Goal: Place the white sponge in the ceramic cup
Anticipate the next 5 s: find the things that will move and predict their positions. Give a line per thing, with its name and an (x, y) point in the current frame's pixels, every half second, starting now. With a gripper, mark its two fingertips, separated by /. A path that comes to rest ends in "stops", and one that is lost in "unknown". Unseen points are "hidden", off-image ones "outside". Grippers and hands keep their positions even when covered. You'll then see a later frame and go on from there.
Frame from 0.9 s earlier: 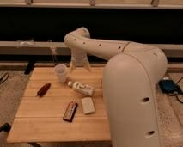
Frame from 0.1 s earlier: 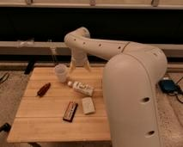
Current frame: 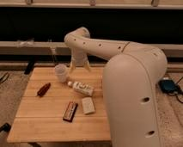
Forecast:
white sponge: (88, 106) (88, 106) (88, 106) (88, 106) (88, 106) (88, 106) (88, 106) (89, 106) (90, 105) (88, 95) (84, 78)
robot's right gripper: (72, 73)/(90, 72) (72, 73)/(90, 72) (72, 76)/(91, 74) (74, 84)/(93, 84) (76, 94)/(95, 94) (79, 101)/(97, 102) (79, 104)/(97, 105) (80, 104)/(97, 104) (86, 104)/(93, 104) (88, 94)/(89, 94) (84, 77)/(85, 77)

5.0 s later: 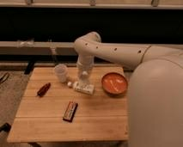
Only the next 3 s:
white sponge: (84, 78) (75, 69) (67, 63) (62, 65) (62, 66) (60, 67) (59, 68)
robot's right gripper: (84, 77)/(85, 77) (74, 67)/(75, 67) (66, 61)/(67, 61) (61, 62)/(63, 61) (55, 64)/(67, 61) (51, 65)/(66, 63) (49, 66)/(64, 63)

